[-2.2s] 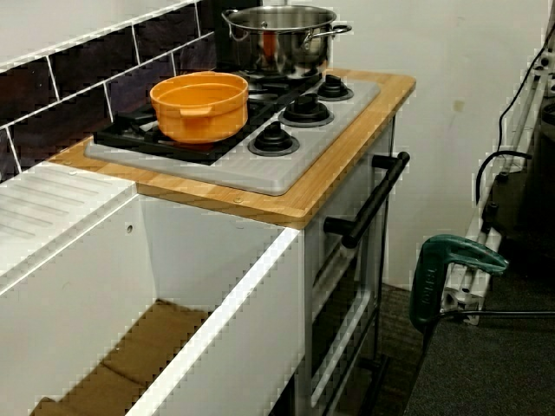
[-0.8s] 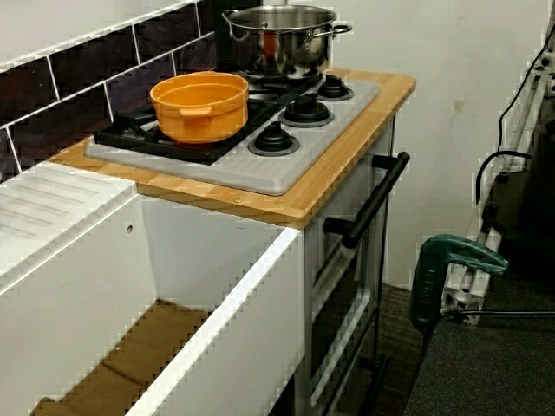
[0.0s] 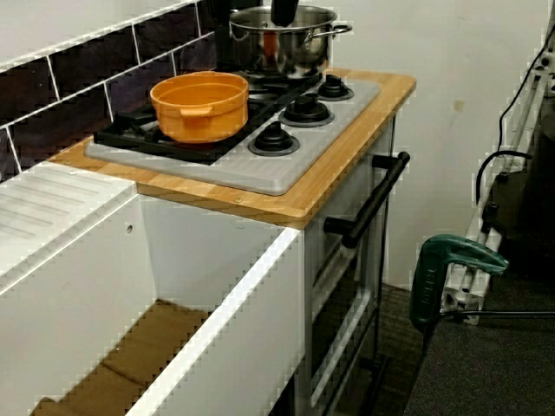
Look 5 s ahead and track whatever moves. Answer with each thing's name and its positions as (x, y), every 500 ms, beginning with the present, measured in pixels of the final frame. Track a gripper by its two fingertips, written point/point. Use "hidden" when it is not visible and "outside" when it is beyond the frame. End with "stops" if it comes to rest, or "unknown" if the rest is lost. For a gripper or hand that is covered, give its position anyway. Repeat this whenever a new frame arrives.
orange pot: (200, 107) (200, 107) (200, 107) (200, 107) (200, 107) (200, 107) (200, 107) (200, 107) (200, 107) (200, 103) (202, 95)
black robot gripper: (220, 23)/(282, 26) (208, 32)/(269, 33) (195, 41)/(256, 40) (183, 49)/(243, 47) (192, 61)/(251, 58) (207, 74)/(265, 71) (215, 89)/(271, 87) (215, 100)/(264, 98) (218, 106)/(257, 104) (224, 106)/(254, 104) (234, 101)/(253, 101)

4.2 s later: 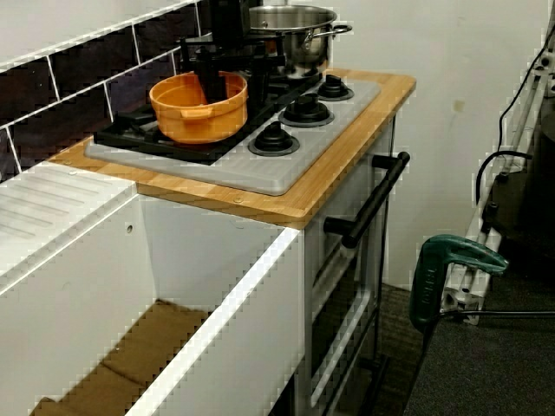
orange pot: (199, 107) (201, 100) (202, 92) (206, 84) (210, 76) (213, 68) (209, 59) (202, 46) (199, 36) (197, 31) (191, 44)
black robot gripper: (219, 108)/(254, 106) (228, 104)/(253, 102) (238, 99)/(253, 99) (244, 92)/(254, 93) (247, 84)/(257, 86) (248, 77)/(259, 79) (244, 72)/(255, 74) (238, 62)/(248, 65) (234, 55)/(243, 57) (230, 50)/(239, 53) (224, 59)/(234, 62)

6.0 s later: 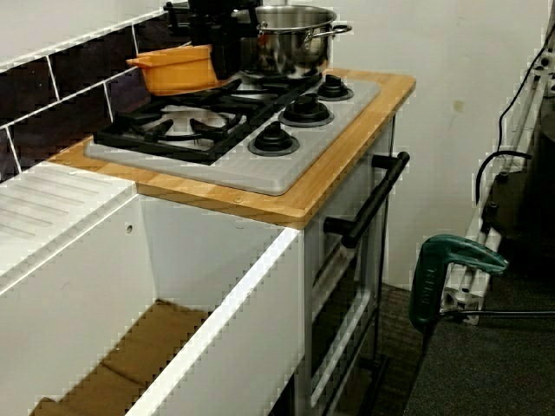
orange pot: (179, 70) (183, 78) (186, 85) (189, 93) stops
black robot gripper: (214, 77)/(225, 79) (216, 81)/(229, 81) (218, 85)/(234, 83) (220, 89)/(239, 85) (214, 90)/(253, 85) (205, 82)/(255, 76) (193, 67)/(248, 62) (173, 42)/(230, 41) (161, 45)/(217, 45) (151, 54)/(205, 56) (141, 63)/(194, 67)

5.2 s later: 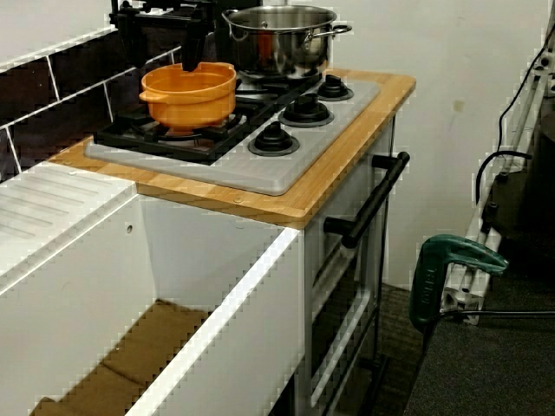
orange pot: (189, 96) (190, 96) (192, 95) (196, 94) (201, 92) (208, 89) (223, 86) (235, 83) (232, 84) (225, 86) (217, 88)
black robot gripper: (137, 67)/(189, 71) (136, 74)/(187, 76) (135, 80)/(185, 80) (140, 83)/(180, 83) (149, 84)/(174, 83) (160, 85)/(172, 84) (174, 91)/(187, 88) (185, 95)/(199, 92) (183, 93)/(197, 90) (176, 90)/(192, 86) (169, 86)/(186, 83)

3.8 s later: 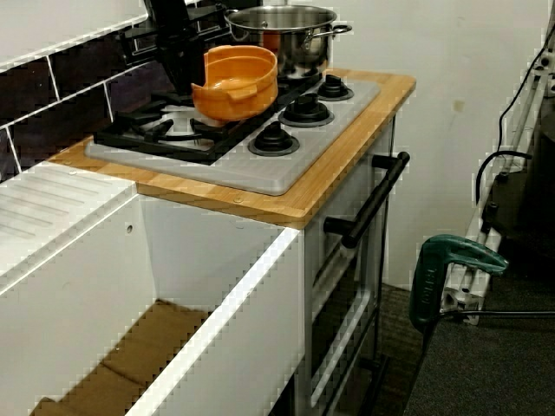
orange pot: (235, 83) (228, 85) (220, 88) (213, 90) (210, 91) stops
black robot gripper: (186, 94)/(199, 91) (179, 91)/(194, 87) (172, 87)/(188, 84) (165, 84)/(182, 80) (164, 83)/(193, 77) (165, 84)/(208, 74) (164, 85)/(215, 72) (163, 89)/(212, 73) (161, 92)/(208, 74) (161, 99)/(204, 81) (161, 104)/(201, 86)

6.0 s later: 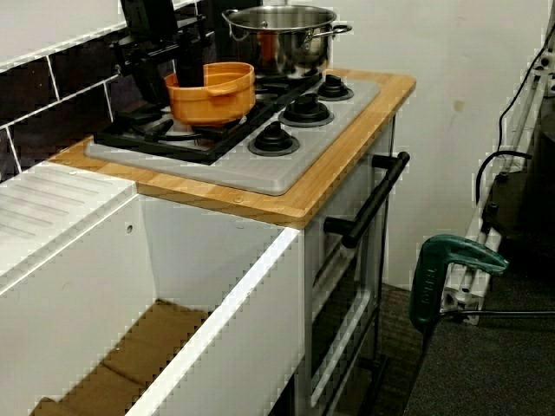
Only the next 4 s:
orange pot: (210, 94) (217, 89) (225, 84) (233, 79) (229, 73) (222, 68) (217, 65) (214, 66) (212, 68)
black robot gripper: (163, 107)/(193, 93) (171, 102)/(196, 91) (179, 98)/(199, 89) (187, 94)/(202, 88) (180, 85)/(195, 81) (170, 75)/(186, 72) (163, 69)/(180, 66) (161, 67)/(177, 65) (159, 66)/(175, 64)

